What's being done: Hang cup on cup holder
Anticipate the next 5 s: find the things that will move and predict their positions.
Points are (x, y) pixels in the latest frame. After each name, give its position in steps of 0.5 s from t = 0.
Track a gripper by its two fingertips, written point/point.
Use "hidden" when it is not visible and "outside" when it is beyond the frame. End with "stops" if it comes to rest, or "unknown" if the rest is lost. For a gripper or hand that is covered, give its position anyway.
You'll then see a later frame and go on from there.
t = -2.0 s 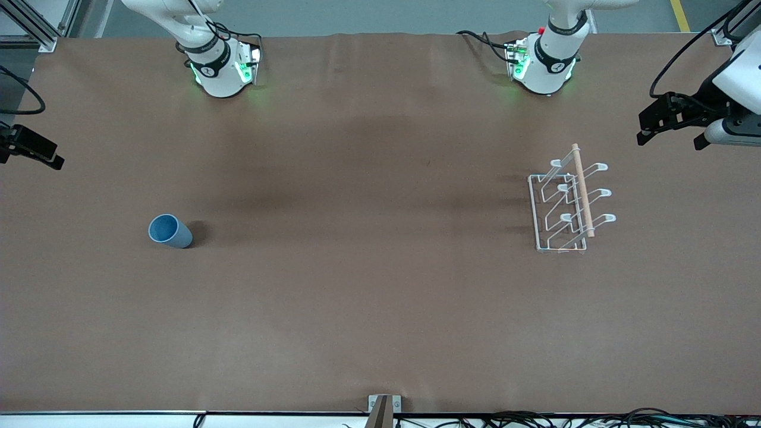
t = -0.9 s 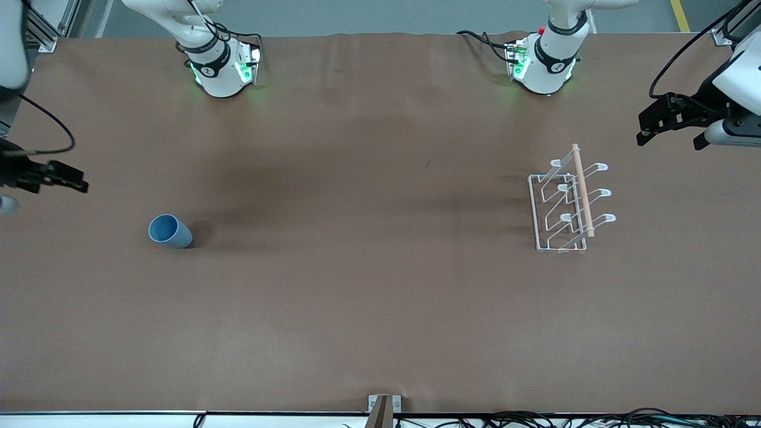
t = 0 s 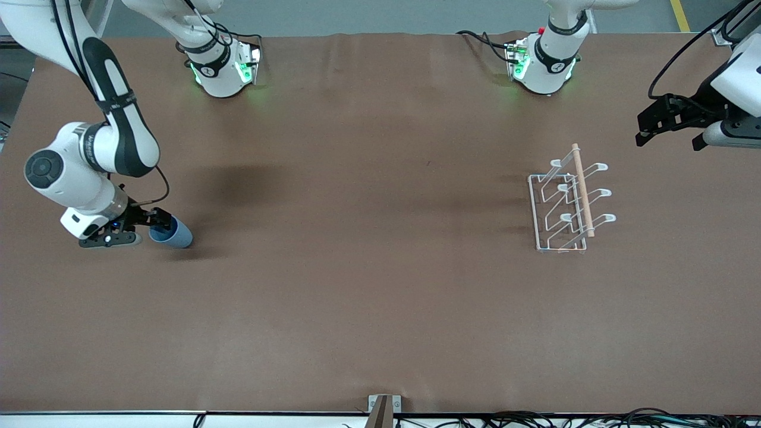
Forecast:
blue cup: (170, 231) (171, 232) (171, 233) (170, 227) (269, 208) (328, 181) (386, 153) (406, 143) (405, 144) (408, 138) (410, 137)
robot's left gripper: (640, 143)/(692, 146) (640, 143)/(692, 146) (639, 143)/(691, 146) (639, 143)/(691, 146) (639, 142)/(691, 146) (604, 126)/(653, 148) (503, 97)/(534, 133) (423, 95)/(440, 134) (415, 109)/(431, 147) (408, 116)/(422, 156) (402, 120)/(414, 157)
robot's right gripper: (133, 230)/(165, 226) (145, 235)/(163, 234) (154, 235)/(156, 235) (153, 229)/(155, 229) (255, 211)/(256, 210) (357, 167)/(358, 166) (394, 148)/(395, 148) (397, 143)/(398, 143) (390, 151)/(390, 151) (398, 140)/(399, 140) (400, 138)/(401, 137)

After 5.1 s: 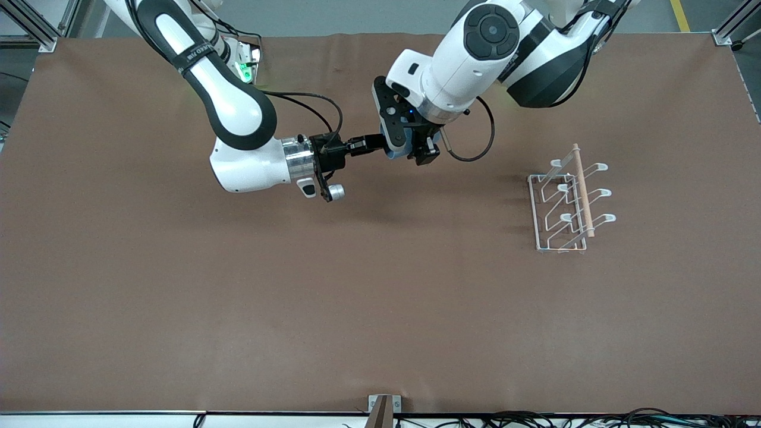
blue cup: (410, 137) (411, 138) (446, 150) (513, 165) (560, 189) (572, 204) (572, 214) (569, 216) (565, 218) (553, 226) (554, 225)
robot's left gripper: (400, 123)/(410, 156) (400, 126)/(410, 157) (437, 138)/(448, 167) (510, 157)/(522, 184) (562, 183)/(569, 211) (594, 200)/(595, 229) (585, 205)/(582, 233) (581, 206)/(578, 234) (577, 204)/(579, 234) (581, 198)/(598, 228) (586, 193)/(629, 211)
robot's right gripper: (400, 138)/(401, 138) (399, 139)/(401, 139) (354, 175)/(364, 174) (247, 224)/(266, 225) (128, 248)/(166, 246) (28, 195)/(77, 198) (21, 150)/(69, 158) (18, 159)/(69, 162) stops

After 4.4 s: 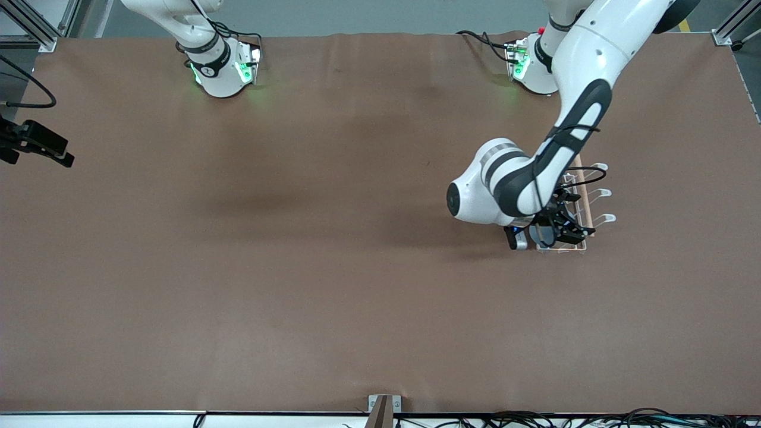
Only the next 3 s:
robot's left gripper: (580, 199)/(593, 230) (583, 195)/(622, 215) (617, 179)/(667, 179) (628, 142)/(678, 140) (640, 146)/(691, 144) (641, 152)/(691, 151) (639, 152)/(688, 151)

